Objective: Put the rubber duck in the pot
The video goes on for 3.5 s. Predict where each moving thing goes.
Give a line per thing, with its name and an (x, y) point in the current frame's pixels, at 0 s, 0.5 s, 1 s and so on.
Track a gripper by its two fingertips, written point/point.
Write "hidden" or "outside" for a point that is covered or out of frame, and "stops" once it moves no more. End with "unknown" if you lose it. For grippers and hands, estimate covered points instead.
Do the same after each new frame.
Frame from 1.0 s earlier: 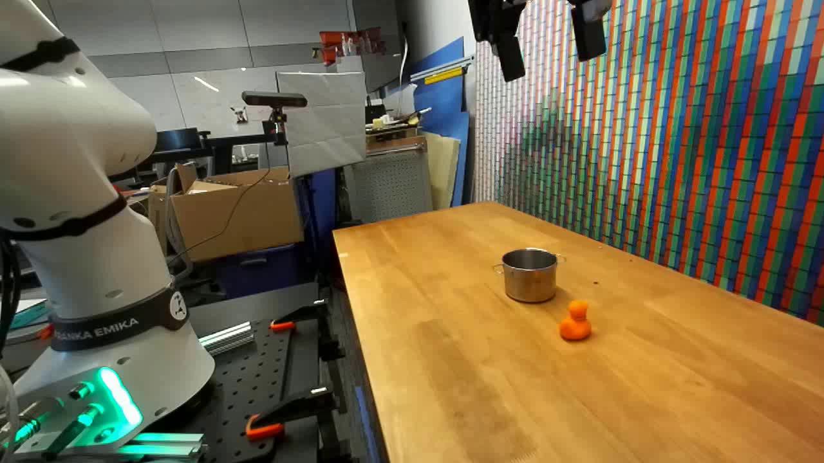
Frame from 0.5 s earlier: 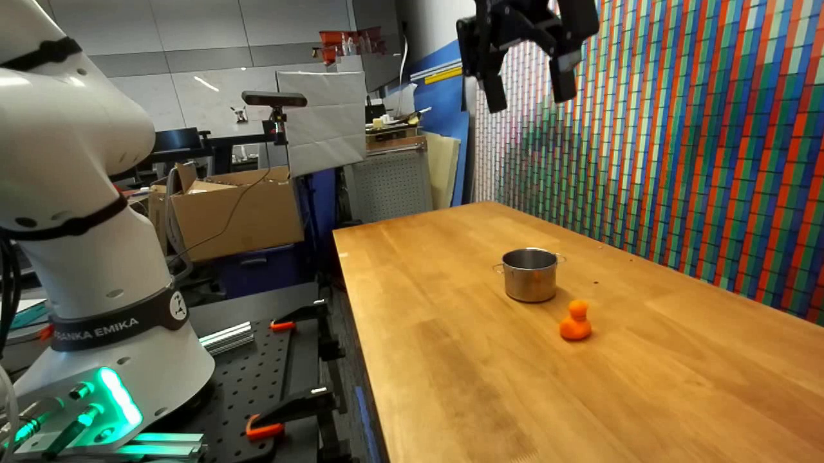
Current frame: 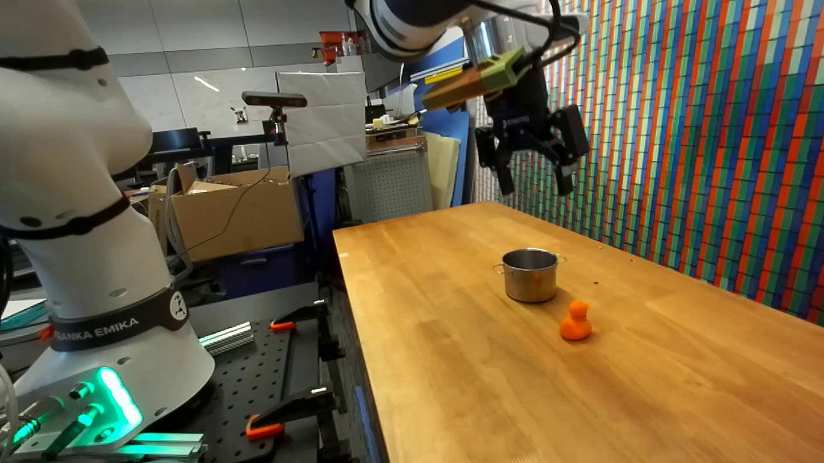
orange rubber duck: (575, 322) (575, 322) (576, 319) (577, 317) (576, 313) (558, 300) (541, 286) (527, 275)
black robot gripper: (509, 193)/(565, 193) (546, 263)/(611, 274) (556, 283)/(608, 295) (564, 300)/(602, 313) (570, 310)/(594, 324) (554, 282)/(578, 296) (539, 254)/(562, 268) (527, 232)/(550, 246)

